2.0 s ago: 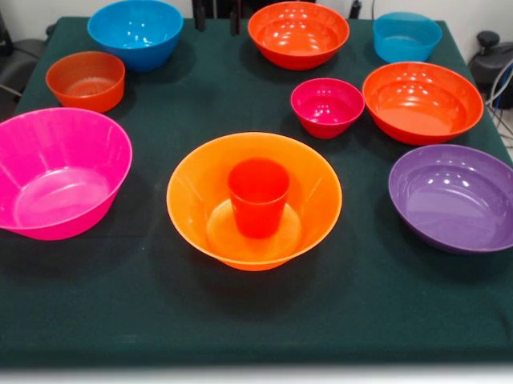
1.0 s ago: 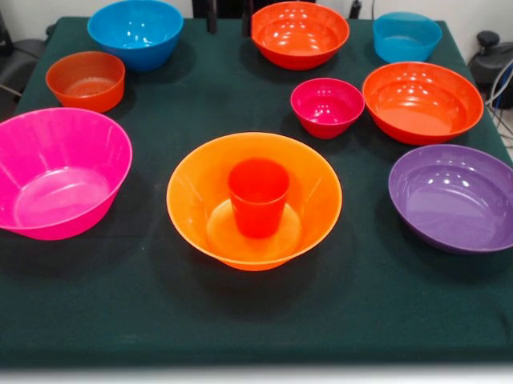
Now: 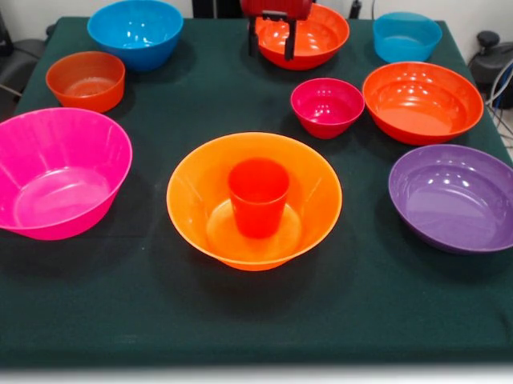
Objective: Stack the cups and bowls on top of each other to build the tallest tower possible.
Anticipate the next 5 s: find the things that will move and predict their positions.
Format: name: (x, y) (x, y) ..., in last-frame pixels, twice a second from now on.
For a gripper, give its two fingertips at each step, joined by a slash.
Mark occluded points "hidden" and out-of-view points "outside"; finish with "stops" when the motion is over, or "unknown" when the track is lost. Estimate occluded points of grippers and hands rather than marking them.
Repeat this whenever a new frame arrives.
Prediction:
small dark pink bowl: (327, 108) (327, 108) (327, 108) (327, 108) (327, 108) (327, 108) (327, 108) (323, 107) (317, 106) stops
robot gripper: (253, 55)/(289, 59) (256, 62)/(292, 67) (261, 70)/(297, 75) (268, 75)/(303, 82) (269, 79)/(305, 86) (267, 86)/(305, 94) (266, 93)/(302, 100) (260, 95)/(295, 103) stops

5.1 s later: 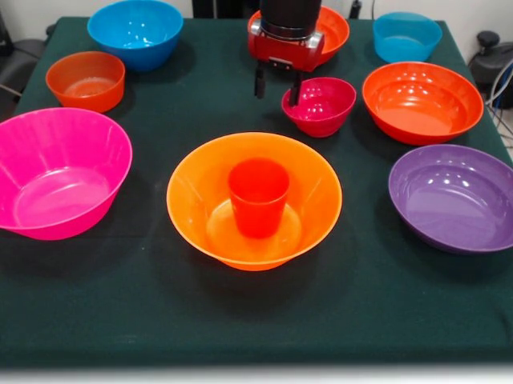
small dark pink bowl: (319, 107) (322, 109) (324, 110) (324, 107) (323, 98) (320, 92) (322, 94) (324, 98) (329, 111) (331, 116) (326, 110)
robot gripper: (259, 98)/(293, 106) (264, 98)/(298, 105) (274, 98)/(309, 105) (283, 97)/(319, 104) (284, 96)/(317, 103) (282, 95)/(307, 101) (283, 95)/(299, 99) (284, 96)/(299, 99) (290, 97)/(303, 100) (295, 96)/(307, 99) (289, 90)/(301, 93)

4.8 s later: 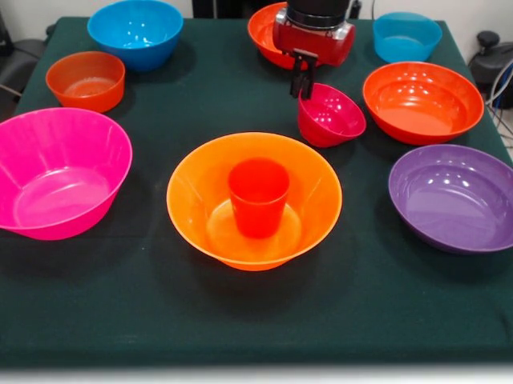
small dark pink bowl: (331, 115) (320, 103) (309, 87) (303, 77) (297, 71) (289, 63) (288, 70) (287, 78) (284, 93) (275, 103) (268, 97)
robot gripper: (294, 96)/(306, 98) (282, 82)/(294, 85) (271, 65)/(283, 68) (265, 53)/(277, 57) (258, 48)/(270, 51) (250, 39)/(262, 43) (245, 44)/(258, 48) (243, 50)/(256, 55) (239, 66)/(252, 71) (231, 78)/(245, 82) (225, 73)/(238, 78)

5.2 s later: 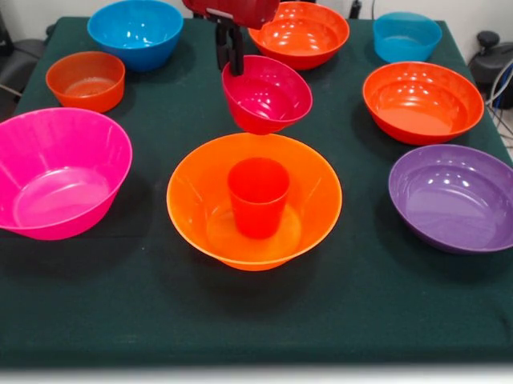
small dark pink bowl: (266, 94) (266, 97) (261, 107) (262, 119) (263, 123) (260, 123) (260, 117) (258, 116) (255, 126) (253, 133) (261, 135)
robot gripper: (223, 70)/(236, 75) (221, 73)/(235, 77) (215, 81)/(229, 86) (215, 94)/(230, 99) (218, 98)/(232, 103) (215, 98)/(229, 103) (215, 92)/(229, 97) (213, 92)/(228, 97) (208, 101)/(222, 106) (206, 108)/(220, 112) (212, 110)/(227, 115)

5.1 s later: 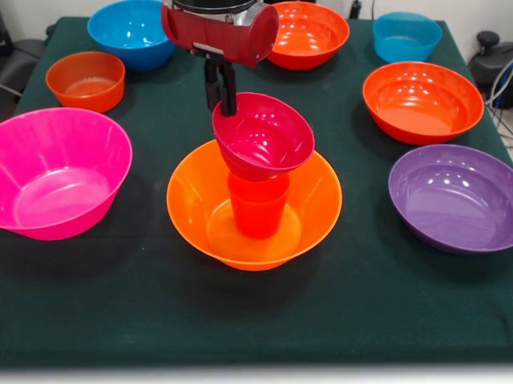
small dark pink bowl: (263, 136) (263, 137) (264, 138) (263, 138) (261, 138) (257, 135) (259, 134) (267, 137) (276, 141) stops
robot gripper: (214, 110)/(229, 115) (214, 111)/(230, 116) (215, 112)/(230, 117) (215, 113)/(230, 118) (212, 112)/(227, 117) (208, 110)/(224, 114) (211, 109)/(226, 114) (219, 112)/(234, 117) (227, 116)/(241, 120) (226, 116)/(240, 121) (223, 116)/(238, 121)

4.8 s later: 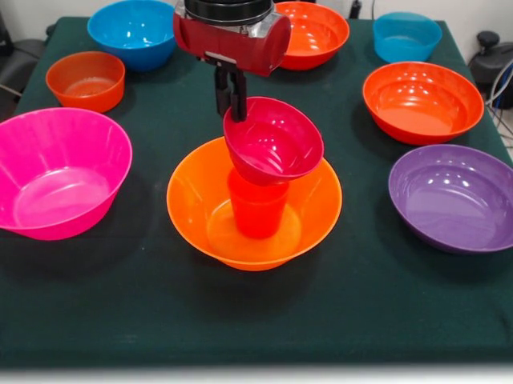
small dark pink bowl: (273, 141) (273, 140) (264, 157) (265, 162) (263, 163) stops
robot gripper: (224, 116)/(239, 121) (221, 116)/(237, 121) (211, 113)/(251, 124) (207, 112)/(254, 125) (207, 112)/(254, 126) (206, 96)/(254, 108) (192, 31)/(238, 42) (190, 22)/(235, 34) (208, 34)/(252, 41) (210, 28)/(252, 35) (205, 24)/(244, 30)

